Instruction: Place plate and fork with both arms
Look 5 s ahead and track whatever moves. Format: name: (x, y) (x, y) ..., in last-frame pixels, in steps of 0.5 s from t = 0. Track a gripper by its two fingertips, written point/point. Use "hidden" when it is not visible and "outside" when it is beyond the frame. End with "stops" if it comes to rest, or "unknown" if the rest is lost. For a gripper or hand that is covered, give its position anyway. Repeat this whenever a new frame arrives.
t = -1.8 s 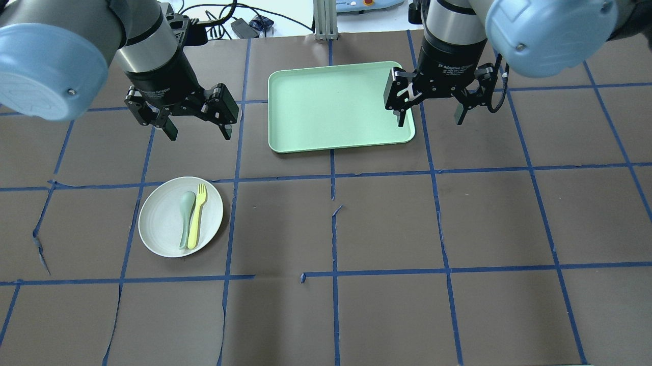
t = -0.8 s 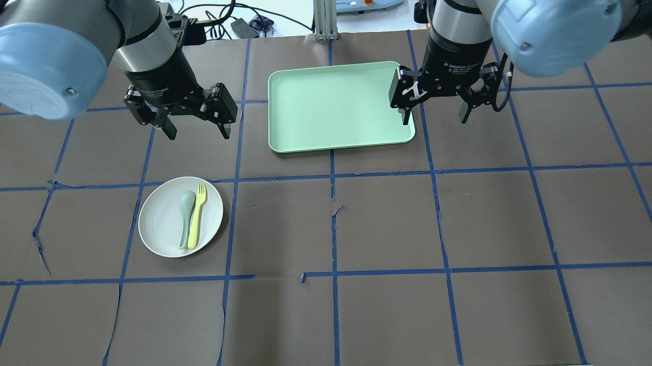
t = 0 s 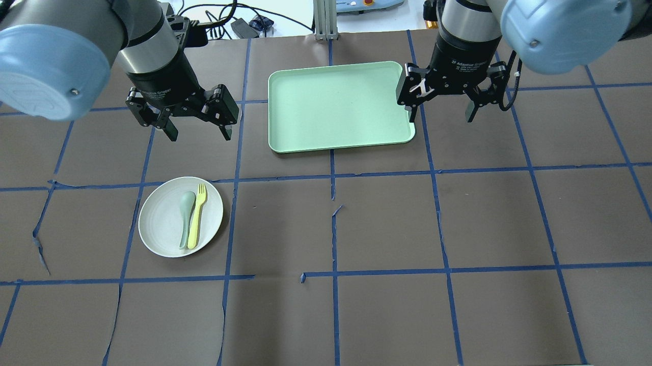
white round plate: (181, 217) (181, 217) (181, 217) (181, 217) (181, 217) (181, 217) (181, 217) (180, 217) (177, 212) (174, 167) (223, 129)
yellow plastic fork: (197, 216) (197, 216) (197, 216) (197, 216) (197, 216) (197, 216) (197, 216) (196, 216) (192, 212) (191, 166) (238, 129)
pale green spoon: (186, 217) (186, 217) (186, 217) (186, 217) (186, 217) (186, 217) (186, 217) (185, 217) (182, 213) (180, 169) (227, 132)
robot's left gripper: (179, 138)/(228, 136) (176, 139)/(226, 137) (175, 140)/(225, 137) (175, 141)/(223, 139) (123, 158)/(167, 152) (106, 194)/(143, 187) (123, 220)/(152, 215) (136, 226)/(151, 223) (140, 218)/(142, 218) (131, 177)/(133, 177) (174, 133)/(176, 132)
robot's right gripper: (414, 118)/(466, 118) (414, 119)/(466, 119) (414, 119)/(465, 119) (413, 121)/(464, 120) (412, 127)/(462, 126) (412, 132)/(461, 132) (412, 139)/(461, 138) (412, 140)/(461, 139) (413, 140)/(462, 139) (415, 140)/(465, 138) (420, 140)/(469, 137)

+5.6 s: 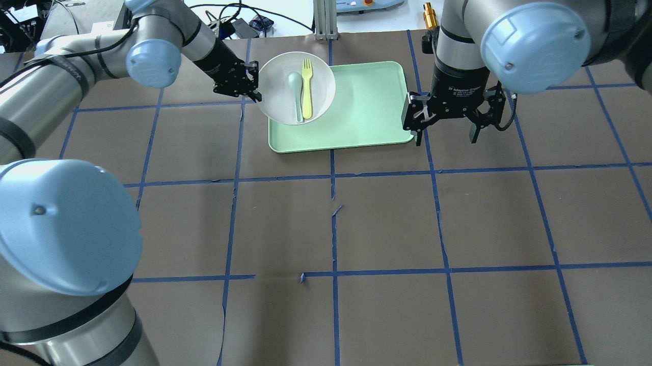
white round plate: (295, 88) (325, 99) (336, 109) stops
yellow plastic fork: (307, 88) (336, 100) (346, 110) stops
pale green spoon: (296, 94) (326, 105) (335, 114) stops
robot's left gripper: (257, 100)/(258, 100) (291, 110)/(293, 109) (298, 116)/(301, 114) (268, 104)/(293, 97) (211, 107)/(249, 101) (167, 113)/(210, 109) (165, 123)/(208, 119) (165, 127)/(209, 124) (166, 130)/(210, 127) stops
robot's right gripper: (420, 142)/(470, 140) (419, 145)/(469, 143) (419, 144)/(468, 142) (409, 123)/(456, 122) (385, 90)/(425, 92) (361, 83)/(391, 85) (346, 90)/(369, 92) (341, 98)/(360, 99) (342, 106)/(357, 107) stops

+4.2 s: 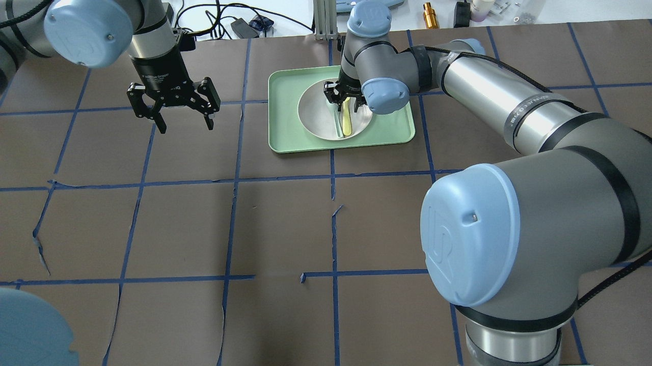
yellow plastic fork: (346, 110) (347, 110) (348, 111) (348, 106) (348, 96) (370, 92) (381, 100) (383, 107) stops
robot's left gripper: (167, 132)/(210, 128) (167, 132)/(210, 129) (167, 134)/(210, 130) (167, 135)/(210, 131) (167, 135)/(210, 131) (167, 134)/(210, 131) (167, 134)/(210, 130) (167, 134)/(210, 130) (166, 127)/(210, 123) (158, 115)/(205, 110) (153, 116)/(201, 110)
robot's right gripper: (341, 107)/(356, 108) (341, 110)/(355, 111) (343, 111)/(355, 111) (346, 110)/(352, 110) (346, 97)/(351, 97) (367, 86)/(372, 86) (381, 103)/(387, 103) (377, 104)/(395, 103) (392, 90)/(429, 86) (416, 101)/(463, 96) (425, 113)/(477, 108)

